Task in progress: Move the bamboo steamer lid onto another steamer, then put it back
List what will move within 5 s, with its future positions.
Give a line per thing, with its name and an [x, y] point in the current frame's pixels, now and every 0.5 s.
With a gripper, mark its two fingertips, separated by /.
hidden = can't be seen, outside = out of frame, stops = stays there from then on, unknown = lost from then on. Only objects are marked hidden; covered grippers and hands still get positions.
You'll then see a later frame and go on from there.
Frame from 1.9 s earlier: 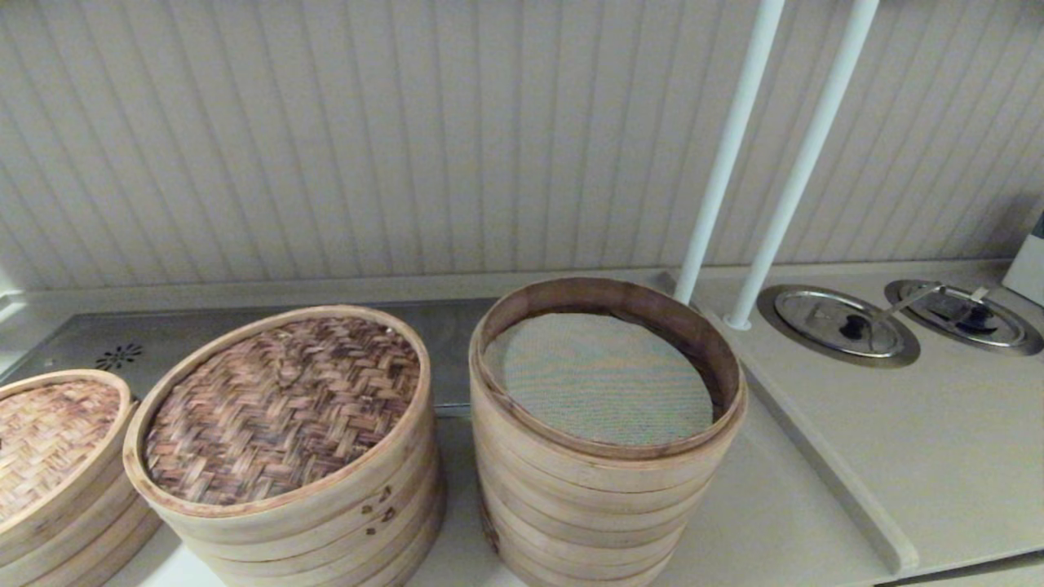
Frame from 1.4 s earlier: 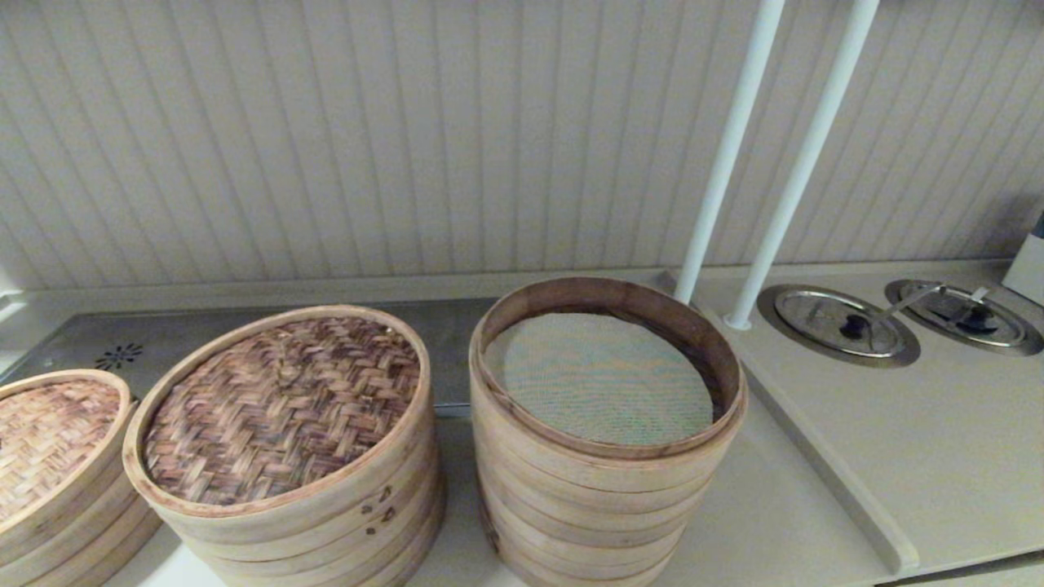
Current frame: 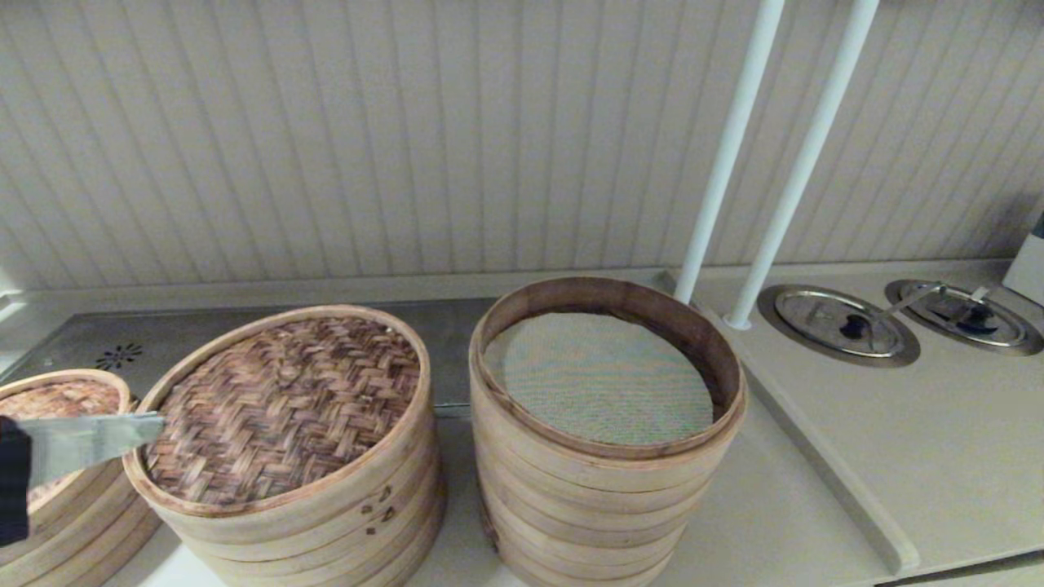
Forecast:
dark woven bamboo steamer lid: [281, 422] [281, 422] [281, 422] [281, 422] [281, 422] [276, 420] [269, 396] [257, 345] [305, 278] [440, 261] [540, 295]
robot's left gripper: [187, 427]/[189, 427] [246, 375]/[292, 385] [269, 365]/[338, 378] [284, 369]/[364, 391] [307, 361]/[356, 373] [315, 375]/[317, 376] [312, 327]/[314, 327] [305, 286]/[307, 286] [354, 201]/[357, 201] [486, 182]/[489, 182] [591, 220]/[593, 220]

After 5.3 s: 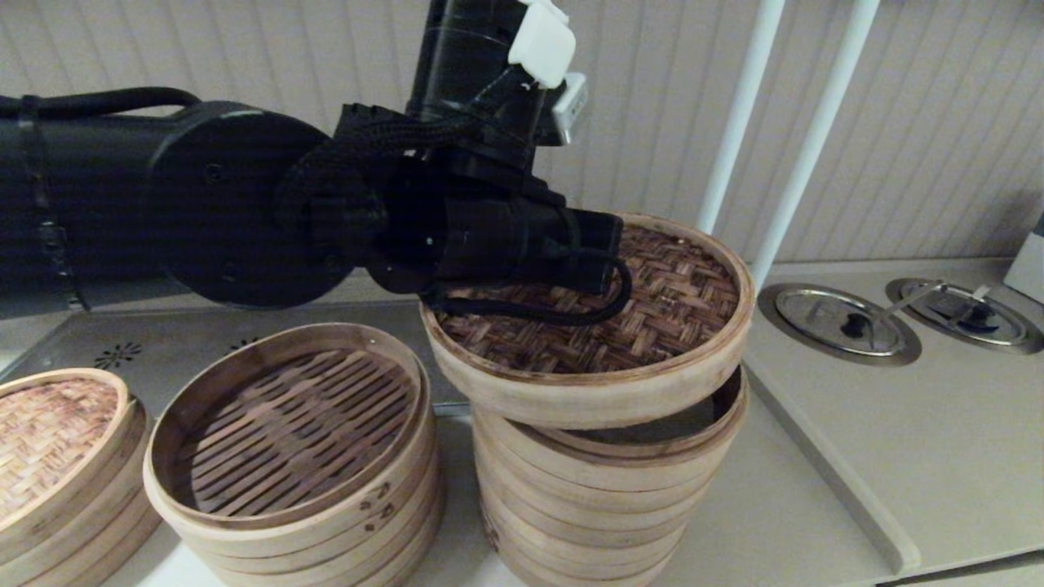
dark woven bamboo steamer lid: [587, 320] [600, 332] [613, 345] [619, 350] [616, 346] [614, 353] stops
robot's left gripper: [624, 251]/[626, 251] [644, 274]/[646, 274] [655, 287]/[657, 288] [666, 297]/[668, 298] [656, 281]/[658, 282] [653, 290]/[655, 291] [645, 305]/[647, 306] [639, 304]/[649, 307] [597, 261]/[672, 275] [441, 163]/[508, 163] [62, 270]/[64, 270]

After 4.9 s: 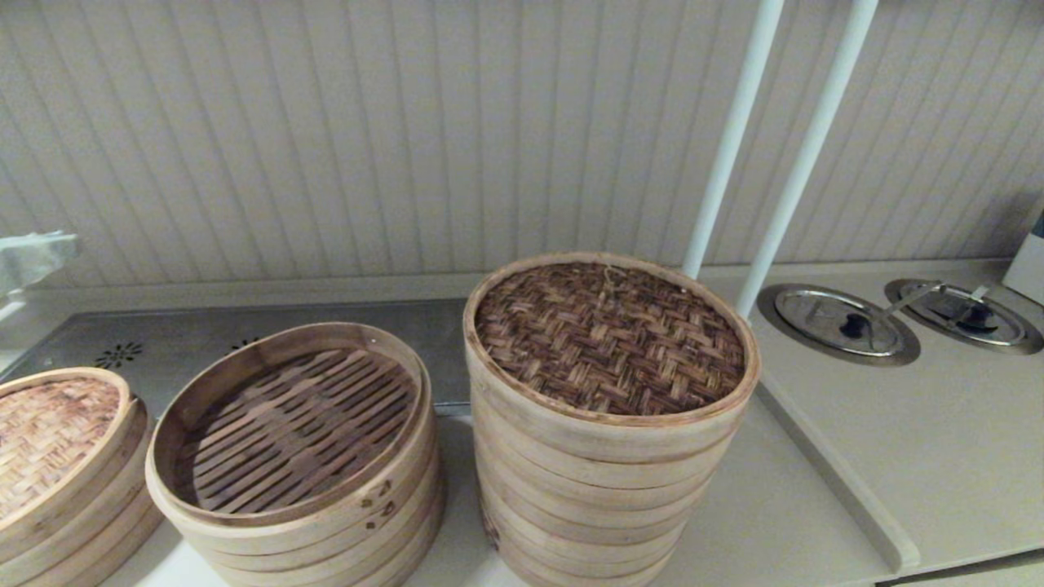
robot's left gripper: [103, 242]/[105, 242] outside outside [3, 546]/[5, 546] [23, 568]/[26, 568] [30, 522]/[32, 521] [40, 558]/[42, 558] outside outside outside outside

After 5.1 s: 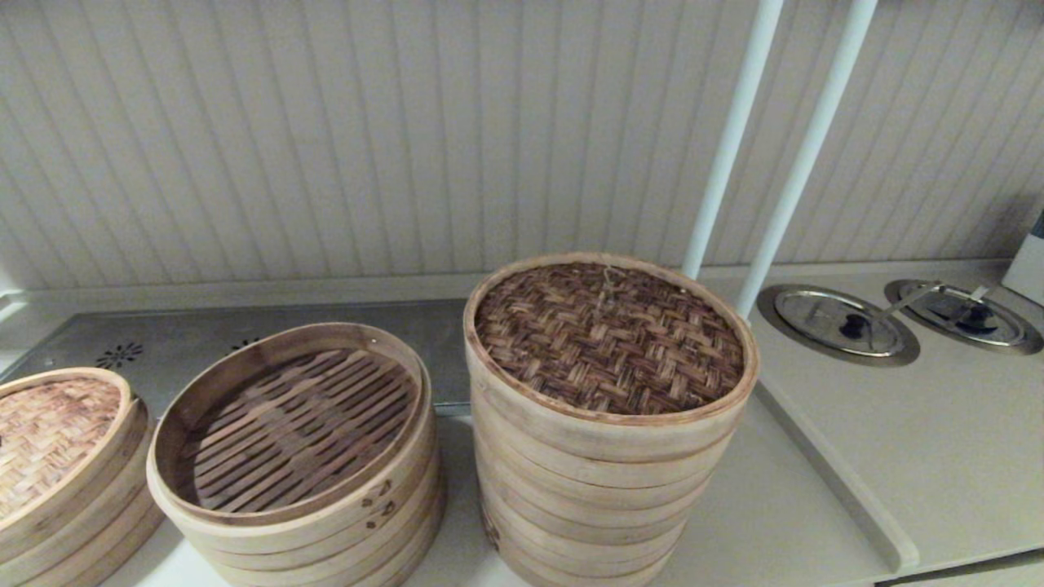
robot's left gripper: outside outside outside [213, 190]/[214, 191] [525, 231]/[527, 231] [609, 280]/[652, 290] [615, 308]/[700, 335] [618, 308]/[716, 337] [609, 294]/[708, 326] [602, 296]/[690, 329] [630, 307]/[650, 314]

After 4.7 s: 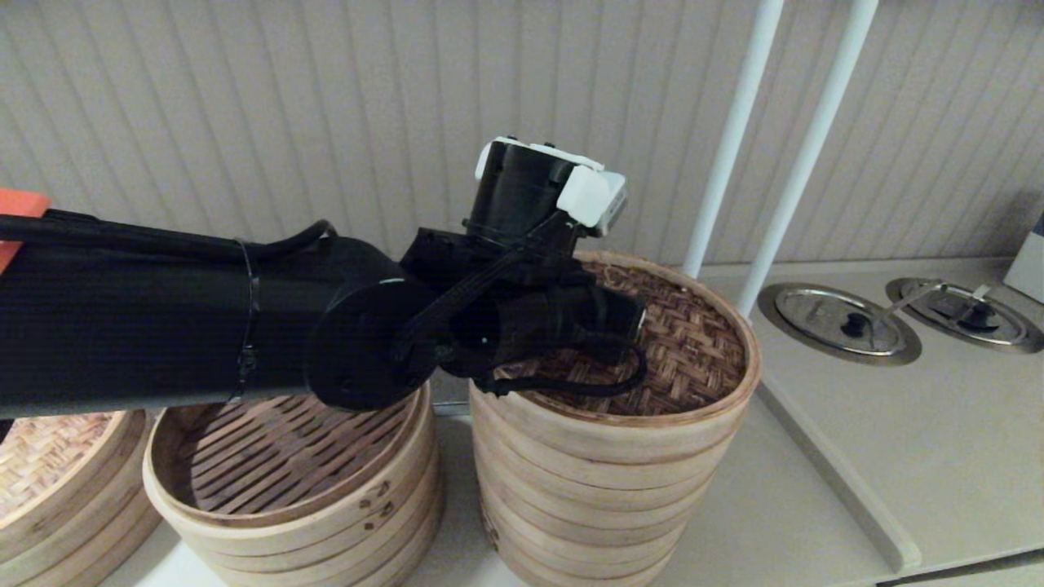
dark woven bamboo steamer lid: [612, 359] [612, 359] [615, 351] [610, 334] [578, 311] [481, 293] [367, 316] [274, 370] [269, 408] [281, 412] [282, 416]
robot's left gripper: [615, 302]/[674, 323] [641, 310]/[643, 311] [642, 291]/[644, 291] [638, 272]/[640, 273] [621, 250]/[623, 251] [527, 214]/[530, 214] [376, 242]/[378, 242] [309, 302]/[311, 302] [309, 343]/[311, 344] [322, 357]/[324, 357] [322, 367]/[324, 367]

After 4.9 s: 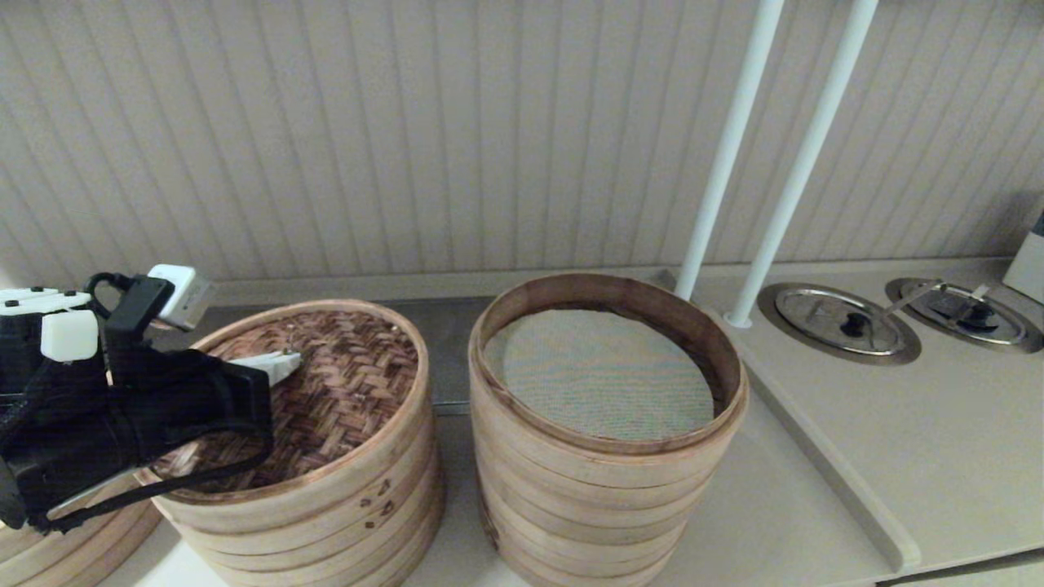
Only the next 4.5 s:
robot's left gripper: [322, 365]/[324, 366] [311, 368]/[337, 373] [264, 338]/[328, 349] [122, 359]/[184, 366] [43, 526]/[45, 526] outside outside stops

